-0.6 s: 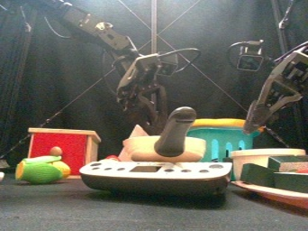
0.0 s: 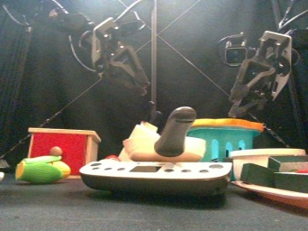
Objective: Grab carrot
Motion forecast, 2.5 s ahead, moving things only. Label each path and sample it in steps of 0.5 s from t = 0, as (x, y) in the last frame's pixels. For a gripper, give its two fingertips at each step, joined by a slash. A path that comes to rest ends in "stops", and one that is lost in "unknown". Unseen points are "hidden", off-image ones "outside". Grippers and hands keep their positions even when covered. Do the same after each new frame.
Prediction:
left gripper: (148, 89)/(144, 95) (126, 88)/(124, 91) (123, 93)/(120, 96) (119, 98)/(116, 102) stops
right gripper: (231, 100)/(230, 116) (284, 118)/(291, 117) outside outside outside outside

